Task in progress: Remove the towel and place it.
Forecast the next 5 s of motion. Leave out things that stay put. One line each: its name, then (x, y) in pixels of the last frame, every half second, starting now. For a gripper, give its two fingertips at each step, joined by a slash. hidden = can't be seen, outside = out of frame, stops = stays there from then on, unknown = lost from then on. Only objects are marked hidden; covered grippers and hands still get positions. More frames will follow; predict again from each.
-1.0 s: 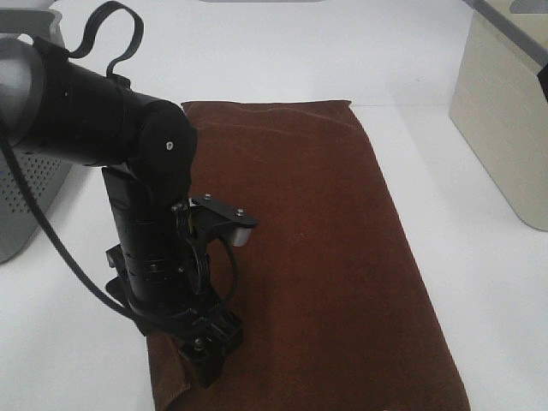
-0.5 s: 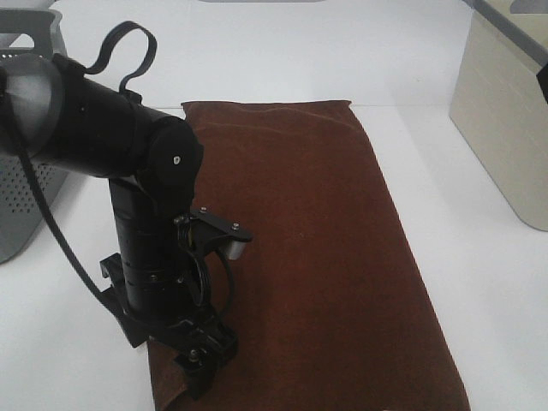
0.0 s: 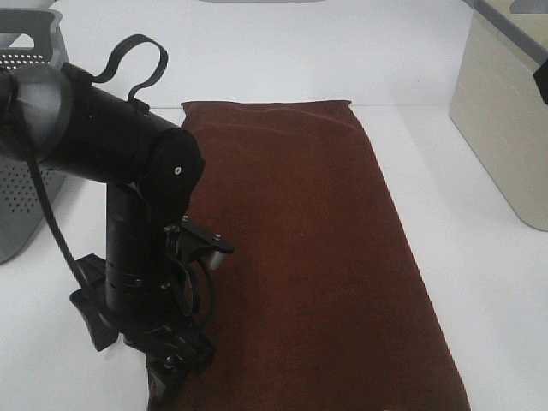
left gripper: (98, 351)/(156, 409) (53, 362)/(123, 409) (9, 389)/(93, 409) (71, 348)/(149, 388) (66, 347)/(138, 394) (53, 341)/(126, 391) (12, 280)/(103, 309) outside outside outside outside

